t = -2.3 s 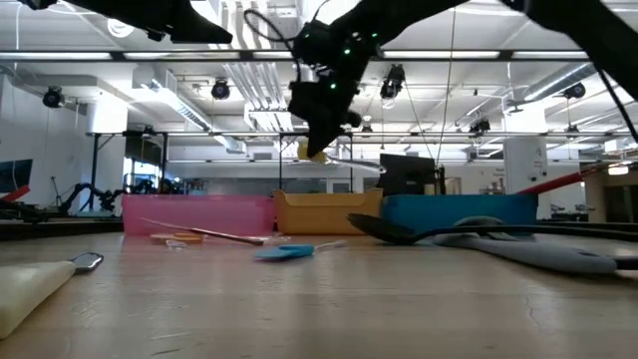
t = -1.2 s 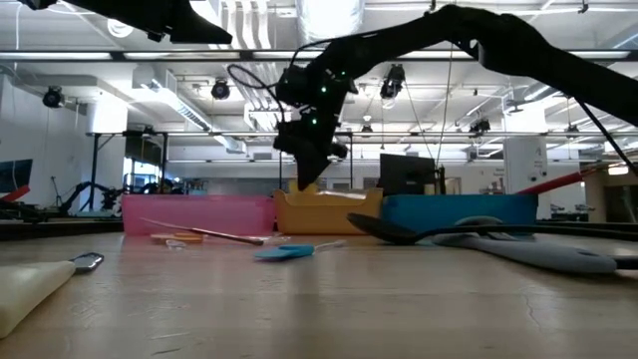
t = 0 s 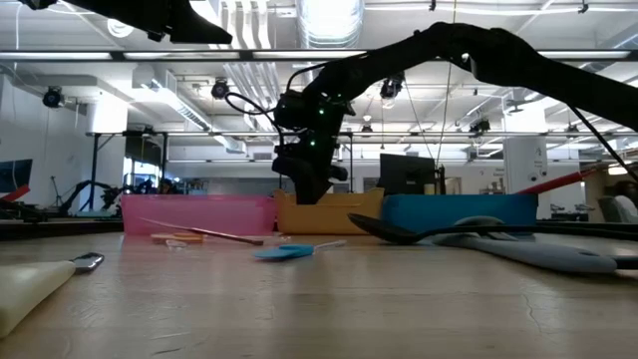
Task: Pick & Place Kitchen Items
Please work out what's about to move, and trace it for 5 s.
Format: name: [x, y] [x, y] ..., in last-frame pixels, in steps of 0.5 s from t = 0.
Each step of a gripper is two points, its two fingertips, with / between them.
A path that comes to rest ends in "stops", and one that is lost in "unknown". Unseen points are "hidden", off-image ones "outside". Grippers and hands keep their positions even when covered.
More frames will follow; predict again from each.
robot's left gripper: [229, 40]/[231, 39] [229, 40]/[230, 39] [229, 42]/[230, 42] [229, 43]/[230, 43] [228, 43]/[230, 43] [229, 42]/[230, 43] [230, 44]/[231, 43] [210, 91]/[208, 90] [208, 129]/[202, 133] [189, 169]/[179, 174] [178, 205]/[165, 209]
robot's right gripper: [299, 211]/[304, 210] [298, 195]/[307, 195] [313, 153]/[322, 155] [325, 76]/[328, 78] outside outside outside [513, 0]/[512, 1] [512, 2]/[511, 2] [512, 4]/[512, 4] [512, 8]/[512, 9]

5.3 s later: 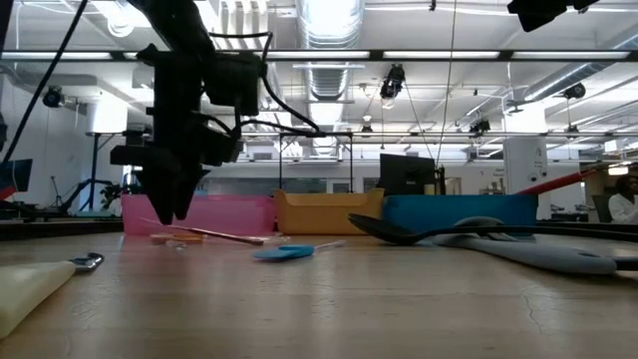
copper table knife: [202, 231] [202, 231] [200, 225] [197, 219] [205, 182] [216, 133] [222, 116] [272, 81] [280, 39] [277, 31] [283, 38]
robot's left gripper: [178, 218]/[165, 223] [183, 231]/[171, 235] [184, 233]/[178, 235] [180, 231]/[180, 231] [195, 186]/[195, 186] [207, 130]/[207, 130] [217, 124]/[217, 124] [284, 91]/[284, 91] [279, 22]/[279, 22] [291, 23]/[291, 23] [292, 30]/[292, 30]
robot's right gripper: [512, 9]/[512, 9] [512, 9]/[512, 9] [512, 10]/[512, 11] [512, 14]/[512, 14] [513, 14]/[512, 15] [512, 14]/[512, 15] [512, 14]/[512, 14] outside outside [369, 20]/[370, 26] outside/[310, 9]

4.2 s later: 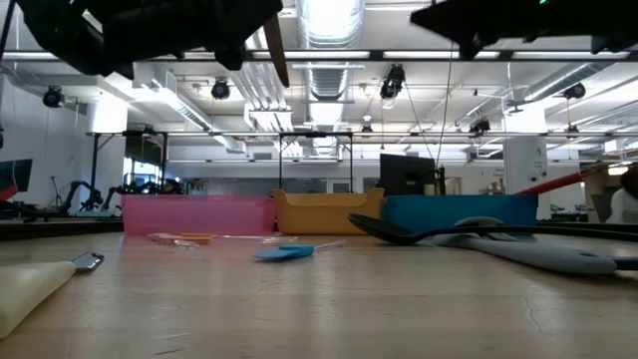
copper table knife: [271, 24] [281, 36] [283, 38] [282, 38] [283, 43] [302, 46] [357, 64] [400, 85] [423, 98] [423, 103] [422, 107]
robot's left gripper: [281, 4]/[281, 4] [292, 26]/[292, 26] [292, 30]/[292, 30] [292, 30]/[292, 30] [293, 32]/[293, 32] [294, 38]/[292, 28] [293, 32]/[290, 22] [305, 61]/[305, 55] [336, 80]/[336, 81] [342, 86]/[340, 86] [342, 78]/[342, 81]
robot's right gripper: [409, 19]/[409, 20] outside/[342, 10] outside/[298, 11] [276, 1]/[280, 9] [279, 12]/[279, 13] [286, 23]/[286, 23] [353, 63]/[353, 63] [405, 87]/[404, 87] [413, 98]/[413, 98] [414, 105]/[414, 105] [414, 104]/[413, 104]

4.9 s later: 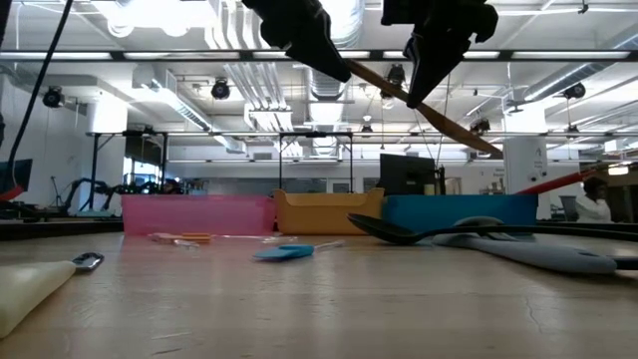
copper table knife: [423, 108] [419, 103] [416, 100] [403, 106] [398, 109] [397, 109] [380, 111] [321, 110] [257, 122] [222, 167] hidden
robot's left gripper: [344, 77]/[343, 79] [336, 82]/[336, 85] [343, 76]/[343, 77] [350, 64]/[350, 64] [345, 87]/[345, 88] [348, 83]/[347, 84] [344, 86]/[344, 86] [283, 87]/[283, 87] [203, 95]/[203, 95] [175, 145]/[175, 145] [180, 176]/[180, 176]
robot's right gripper: [413, 105]/[413, 105] [416, 102]/[416, 102] [406, 98]/[406, 98] [395, 109]/[394, 109] [388, 106]/[388, 106] [387, 107]/[387, 107] [386, 105]/[386, 106] [401, 79]/[399, 83] [409, 81]/[407, 85] [394, 69]/[393, 74] [394, 71]/[394, 74]

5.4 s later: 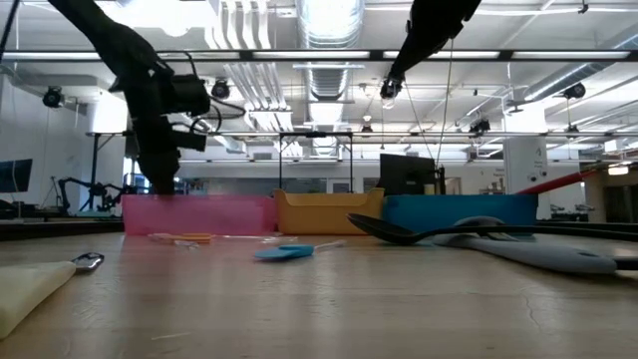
robot's left gripper: [168, 203]/[168, 204] [153, 226]/[153, 227] [153, 213]/[154, 218] [190, 160]/[193, 153] [215, 74]/[212, 60] [216, 76]/[212, 63] [218, 81]/[214, 68] [221, 92]/[221, 77] [238, 87]/[237, 72] [231, 66]/[227, 50] [221, 53]/[216, 36]
robot's right gripper: [394, 72]/[394, 74] [394, 72]/[393, 74] [395, 73]/[394, 75] [395, 75]/[395, 76] [393, 73]/[393, 74] [383, 65]/[383, 68] [387, 72]/[386, 75] [461, 116]/[461, 116] [537, 171]/[537, 171] [543, 181]/[543, 186] [553, 195]/[552, 201]

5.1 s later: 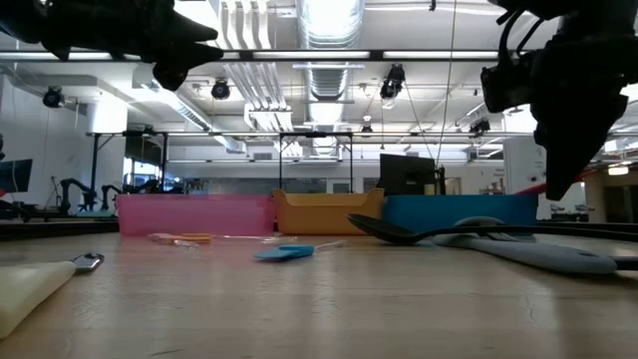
black serving spoon: [493, 230] [493, 230] [491, 216] [488, 202] [481, 122] [444, 54] [461, 81] [474, 115] [483, 149] [489, 173] [492, 184]
robot's left gripper: [222, 54]/[217, 37] [222, 56]/[216, 39] [223, 59]/[218, 42] [224, 63]/[220, 46] stops
robot's right gripper: [555, 195]/[554, 200] [560, 210]/[559, 214] [573, 260]/[568, 254] [561, 233]/[560, 232] [513, 146]/[513, 149] [463, 71]/[465, 73] [495, 88]/[496, 88] [501, 119]/[502, 118] [515, 155]/[515, 154] [516, 183]/[517, 182] [520, 192]/[521, 191]

